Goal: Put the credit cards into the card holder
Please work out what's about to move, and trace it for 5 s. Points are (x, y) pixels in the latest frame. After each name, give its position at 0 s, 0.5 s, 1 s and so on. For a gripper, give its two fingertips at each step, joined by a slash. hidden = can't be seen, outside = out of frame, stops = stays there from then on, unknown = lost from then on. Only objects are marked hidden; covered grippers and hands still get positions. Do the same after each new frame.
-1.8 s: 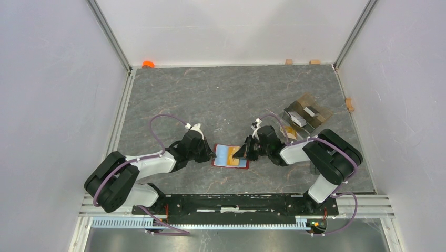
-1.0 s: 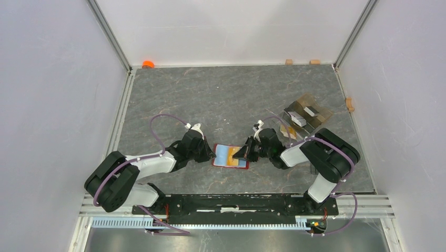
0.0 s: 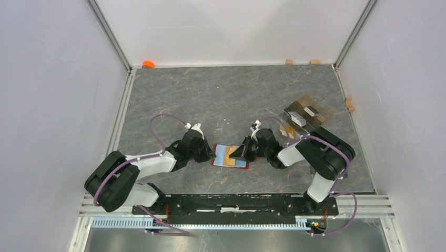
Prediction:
robot's left gripper: (215, 156)/(215, 156) (215, 156)/(215, 156) (215, 156)/(215, 156) (215, 156)/(215, 156) (216, 157)/(216, 157) (209, 161)/(219, 159) (195, 129)/(211, 127) (191, 125)/(207, 124) stops
robot's right gripper: (230, 156)/(230, 156) (229, 155)/(230, 155) (235, 153)/(239, 154) (232, 156)/(235, 156) (227, 155)/(229, 155) (230, 145)/(241, 143) (274, 122)/(292, 119) (281, 120)/(297, 113) (285, 117)/(297, 111) (283, 118)/(292, 113) (285, 116)/(289, 113)

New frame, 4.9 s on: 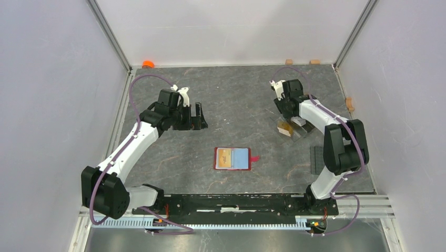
silver card with black stripe: (298, 119) (298, 119) (273, 125) (248, 140) (236, 162) (233, 163) (229, 163) (227, 159) (228, 159) (231, 160) (232, 160)
robot's left gripper: (190, 126)/(207, 126) (190, 127)/(207, 126) (194, 129)/(209, 130) (221, 145)/(229, 156) (229, 156)/(232, 161) (233, 163)/(233, 163) (226, 165)/(226, 165) (227, 158)/(227, 158) (228, 159)/(228, 159) stops
robot's right gripper: (284, 116)/(290, 113) (289, 113)/(289, 113) (294, 101)/(294, 101) (246, 138)/(246, 138) (235, 156)/(235, 156) (234, 159)/(234, 156) (250, 153)/(257, 150) (255, 156)/(261, 155) (258, 156)/(258, 156) (261, 156)/(261, 156) (262, 156)/(262, 156)

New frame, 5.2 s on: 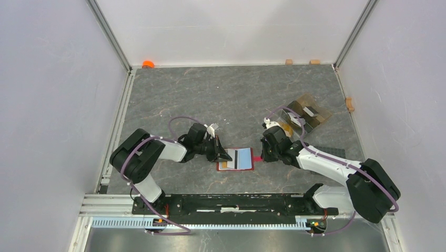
robot's right gripper: (262, 156)/(262, 156) (262, 157)/(262, 157) (262, 157)/(262, 157) (262, 158)/(262, 158) (263, 158)/(263, 158) (252, 155)/(259, 154) (253, 161)/(259, 161) (250, 162)/(254, 163) (252, 163)/(253, 163) stops

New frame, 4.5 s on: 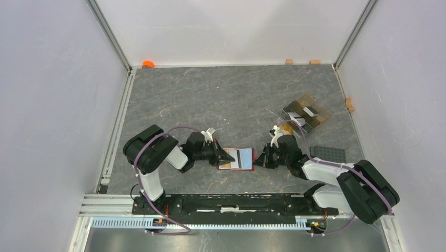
robot's left gripper: (235, 160)/(235, 160) (235, 162)/(235, 162) (236, 161)/(236, 161) (229, 160)/(234, 158) (223, 159)/(232, 156) (224, 159)/(233, 157) (228, 160)/(235, 157) (232, 159)/(239, 157) (238, 157)/(245, 155) (236, 155)/(245, 152) (209, 157)/(220, 154)
robot's right gripper: (254, 163)/(254, 163) (254, 162)/(254, 162) (254, 161)/(254, 161) (256, 159)/(256, 159) (259, 159)/(261, 159) (258, 156)/(263, 155) (260, 157)/(260, 157) (260, 157)/(260, 157) (259, 157)/(259, 157) (257, 155)/(263, 154) (247, 157)/(250, 156)

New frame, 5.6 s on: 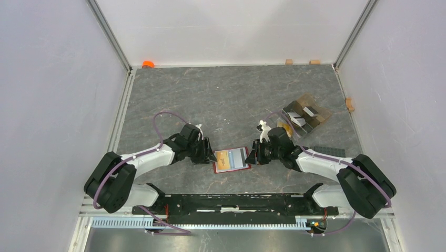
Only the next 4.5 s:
silver card with black stripe: (240, 158) (240, 158) (239, 157) (233, 158) (226, 161) stops
robot's left gripper: (210, 162)/(216, 160) (212, 162)/(217, 160) (214, 162)/(217, 161) (215, 162)/(219, 161) (205, 159)/(216, 155) (190, 122)/(207, 122) (185, 127)/(202, 127) stops
robot's right gripper: (245, 161)/(248, 161) (245, 161)/(247, 161) (243, 162)/(244, 162) (229, 162)/(231, 160) (224, 159)/(232, 154) (270, 115)/(288, 109) (295, 110)/(311, 104) (298, 114)/(312, 108) (297, 112)/(306, 108) (298, 112)/(303, 109)

